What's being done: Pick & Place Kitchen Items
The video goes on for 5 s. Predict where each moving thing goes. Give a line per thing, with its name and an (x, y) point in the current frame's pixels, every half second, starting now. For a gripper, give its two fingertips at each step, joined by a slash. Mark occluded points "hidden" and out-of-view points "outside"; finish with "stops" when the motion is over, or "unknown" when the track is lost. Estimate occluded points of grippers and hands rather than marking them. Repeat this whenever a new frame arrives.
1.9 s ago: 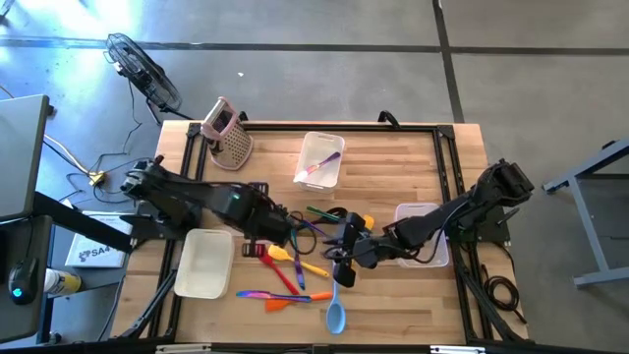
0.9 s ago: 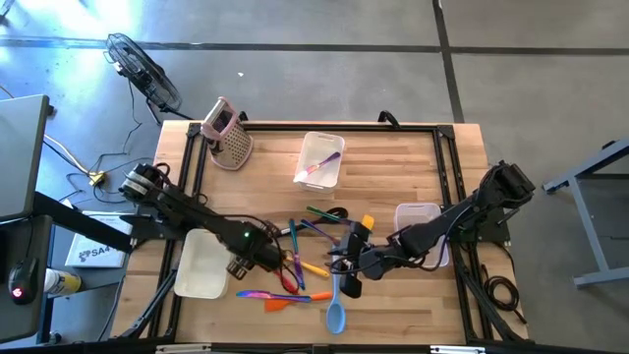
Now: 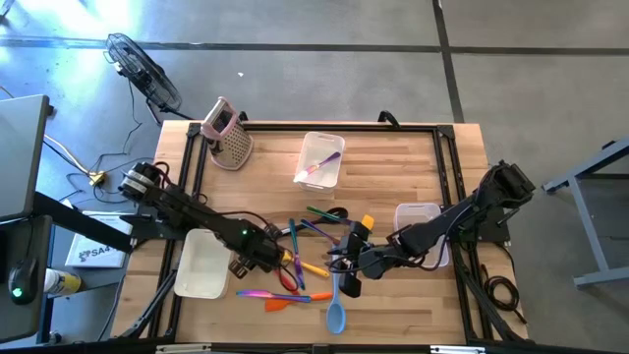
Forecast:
red silicone spatula: (277, 270) (279, 269) (281, 268) (283, 267) (275, 272) (264, 270) (244, 262) (215, 254) (213, 257) (215, 260) (216, 264)
robot's left gripper: (269, 250)/(260, 259) (266, 250)/(260, 257) (265, 254)/(262, 257) (261, 255)/(261, 256) (252, 255)/(252, 256) (241, 265)/(240, 265) (228, 275)/(228, 276) (194, 274)/(195, 274) (202, 274)/(203, 274) (197, 278)/(200, 281) (187, 277)/(191, 281)

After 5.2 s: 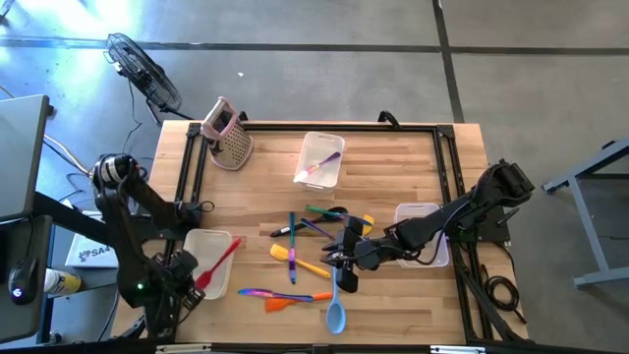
iridescent purple knife: (275, 295) (275, 295) (275, 295) (275, 295) (275, 295) (275, 295) (276, 295) (280, 296) (286, 297) stops
robot's left gripper: (187, 278)/(191, 282) (211, 290)/(213, 294) (240, 288)/(240, 293) (241, 295)/(241, 300) (240, 290)/(241, 295) (244, 289)/(244, 294) (245, 288)/(244, 293) (251, 290)/(251, 295) (258, 292)/(257, 298) stops
robot's right gripper: (321, 261)/(323, 251) (320, 282)/(318, 271) (314, 300)/(312, 290) (316, 314)/(313, 304) (315, 311)/(313, 301) (314, 307)/(312, 296) (314, 306)/(313, 296) (315, 306)/(313, 295) (320, 300)/(318, 290) (312, 309)/(310, 300) (314, 304)/(313, 294)

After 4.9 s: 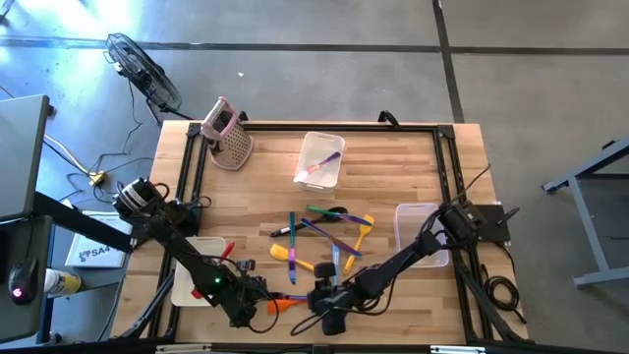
iridescent purple knife: (289, 297) (289, 297) (289, 297) (289, 297) (290, 300) (293, 307) (295, 310) stops
robot's left gripper: (258, 293)/(258, 299) (258, 293)/(258, 299) (259, 294)/(258, 300) (259, 294)/(258, 300) (260, 296)/(260, 302) (262, 306)/(261, 312) (261, 314)/(260, 320) (262, 319)/(261, 325) (269, 323)/(267, 328) (268, 324)/(267, 329) (271, 328)/(269, 333)

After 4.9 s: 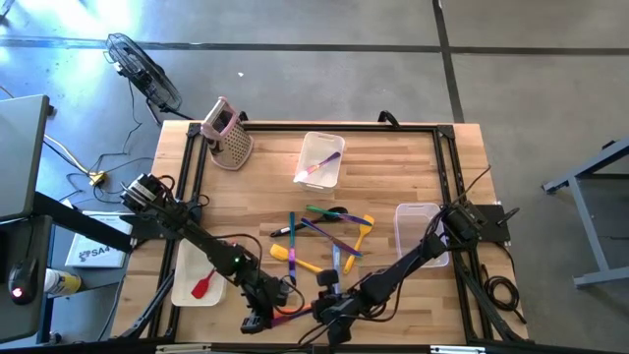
iridescent purple knife: (298, 315) (297, 311) (297, 311) (298, 310) (305, 284) (318, 182) (319, 160) stops
robot's left gripper: (271, 328)/(269, 332) (269, 322)/(268, 323) (275, 318)/(275, 319) (281, 316)/(281, 316) (317, 289)/(317, 289) (328, 172)/(328, 172) (310, 170)/(310, 170) (299, 170)/(299, 170) (304, 173)/(304, 173) stops
robot's right gripper: (312, 301)/(311, 297) (310, 299)/(310, 298) (304, 306)/(303, 295) (307, 299)/(308, 285) (346, 317)/(349, 305) (363, 289)/(368, 280) (362, 274)/(367, 265) (360, 262)/(366, 254) stops

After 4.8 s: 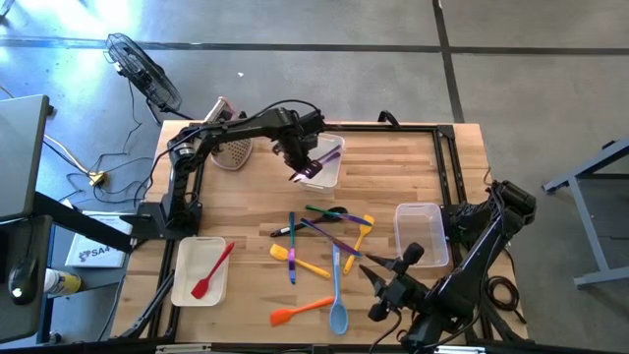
robot's left gripper: (305, 175)/(305, 175) (307, 174)/(307, 174) (309, 170)/(313, 173) (307, 183)/(309, 187) (291, 230)/(290, 237) (268, 281)/(263, 289) (265, 291)/(262, 299) (252, 314)/(249, 323) stops
robot's right gripper: (361, 262)/(366, 254) (361, 263)/(366, 255) (361, 262)/(365, 254) (360, 264)/(365, 255) (351, 260)/(355, 251) (349, 292)/(351, 283) (345, 325)/(349, 318) (338, 309)/(340, 307) (338, 310)/(340, 307) (337, 296)/(346, 289) (331, 290)/(342, 285)

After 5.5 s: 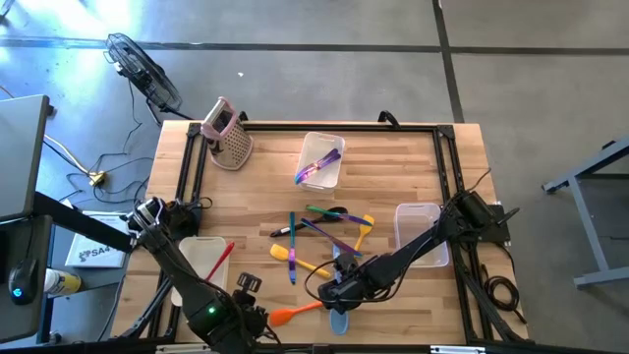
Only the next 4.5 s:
blue silicone spoon: (337, 294) (337, 294) (337, 294) (337, 294) (339, 293) (343, 291) (343, 292) (355, 282) (366, 272) (390, 252)
robot's right gripper: (334, 288)/(345, 283) (332, 288)/(343, 283) (332, 289)/(343, 284) (336, 287)/(347, 283) (342, 286)/(346, 285) (344, 290)/(347, 289) (346, 296)/(349, 295) (342, 307)/(344, 306) (374, 280)/(376, 278) (389, 248)/(391, 247)

